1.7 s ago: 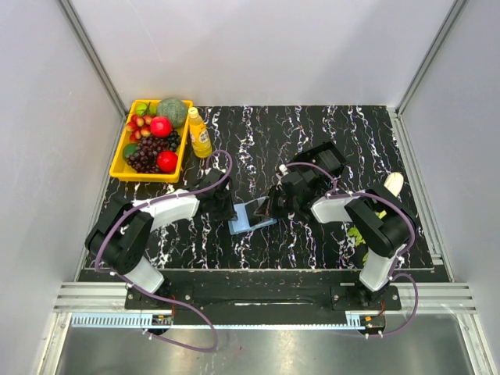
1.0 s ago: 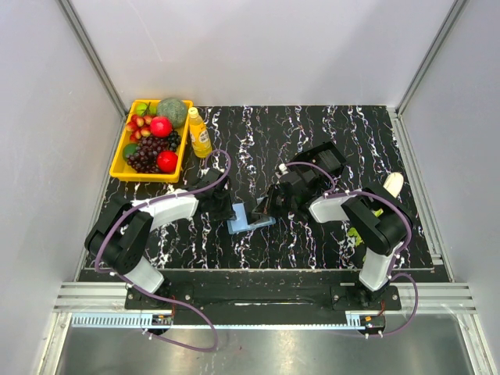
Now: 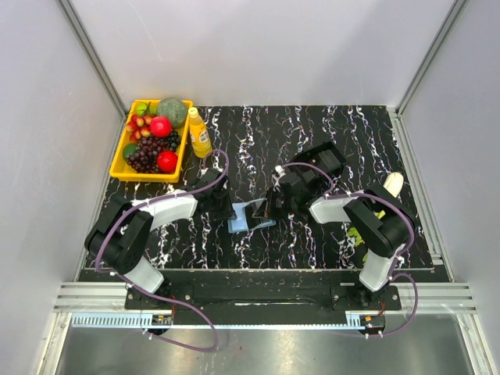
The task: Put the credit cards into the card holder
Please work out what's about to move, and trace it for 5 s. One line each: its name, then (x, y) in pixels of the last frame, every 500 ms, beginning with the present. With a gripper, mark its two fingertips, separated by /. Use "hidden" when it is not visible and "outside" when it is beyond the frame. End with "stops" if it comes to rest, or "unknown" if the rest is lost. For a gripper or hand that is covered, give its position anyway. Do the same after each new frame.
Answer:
black credit card: (256, 214) (255, 212) (255, 209) (255, 209) (254, 211) (253, 213) (251, 213) (249, 213) (247, 213) stops

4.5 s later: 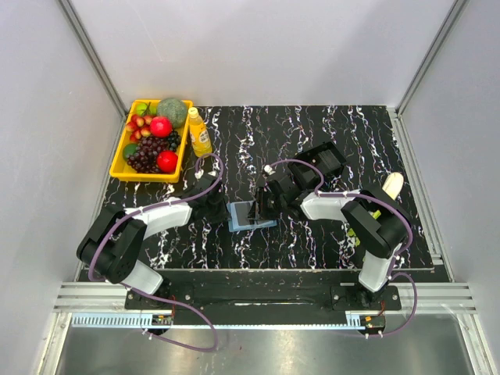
left gripper: (231, 216)/(227, 220) (230, 216)/(226, 219) (228, 215)/(224, 218) (226, 214)/(222, 217) (225, 214)/(220, 217) (223, 213)/(219, 216) (222, 212)/(218, 216) (225, 212)/(220, 215) (227, 212)/(223, 215) (230, 211)/(226, 215) (232, 211)/(228, 215)
right gripper: (248, 216)/(252, 220) (250, 215)/(254, 219) (252, 214)/(256, 218) (255, 213)/(259, 217) (257, 212)/(261, 216) (259, 211)/(264, 215) stops

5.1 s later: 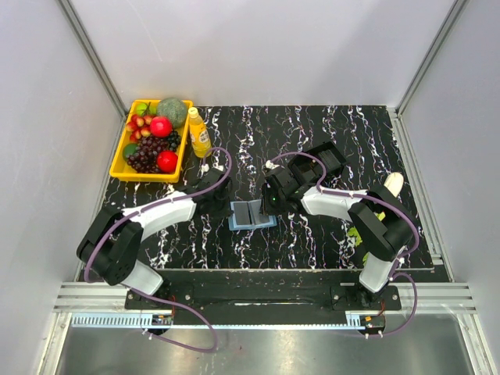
blue card holder: (252, 215) (255, 214) (258, 213) (261, 212) (263, 212) stops
black credit card: (242, 213) (250, 212) (258, 212) (265, 211) (273, 210) stops
left gripper: (233, 211)/(229, 215) (236, 210)/(232, 214) (240, 209)/(236, 213) (243, 209)/(240, 212) (247, 208)/(243, 212) (247, 206)/(243, 209) (252, 209)/(248, 212) stops
right gripper: (260, 210)/(265, 214) (261, 208)/(266, 212) (263, 206)/(268, 210) (264, 204)/(270, 208) (265, 202)/(271, 206) (260, 213)/(266, 216) (260, 212)/(266, 216) (263, 197)/(270, 202) (298, 166)/(307, 168) (308, 167)/(317, 170) (307, 167)/(316, 169)

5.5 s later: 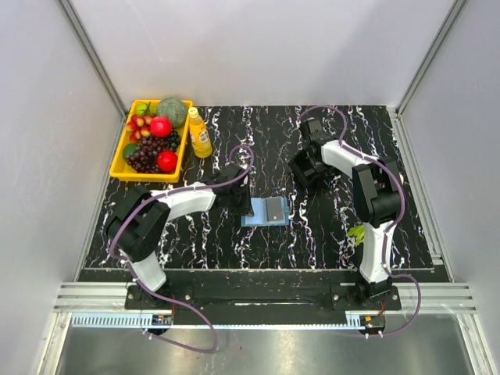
black plastic tray: (317, 164) (317, 163) (317, 162) (317, 162) (318, 162) (319, 162) (320, 163) (320, 163) (320, 164) (320, 169) (321, 176)
right gripper: (311, 164)/(318, 168) (311, 163)/(318, 167) (309, 163)/(317, 166) (307, 165)/(315, 167) (309, 162)/(316, 166) (311, 160)/(318, 166) (310, 161)/(317, 171) (309, 162)/(316, 176) (307, 168)/(315, 177) (307, 176)/(316, 182) (307, 180)/(318, 188)

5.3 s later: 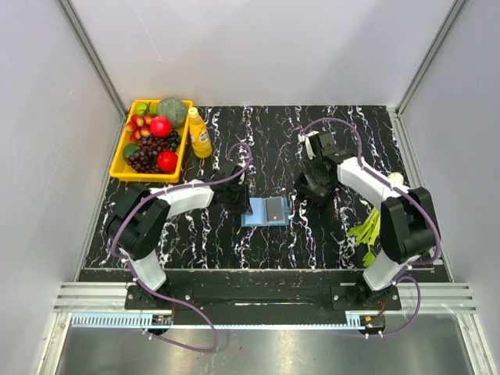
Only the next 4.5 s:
black plastic tray: (321, 178) (320, 178) (317, 176) (318, 171) (323, 167) (324, 166) (327, 165) (329, 163) (330, 163) (333, 161)
right gripper: (307, 179)/(317, 187) (309, 178)/(318, 186) (310, 173)/(317, 181) (313, 169)/(320, 176) (311, 166)/(319, 174) (310, 166)/(318, 173) (312, 166)/(319, 173) (317, 162)/(323, 169) (319, 159)/(325, 166) (322, 158)/(329, 164)

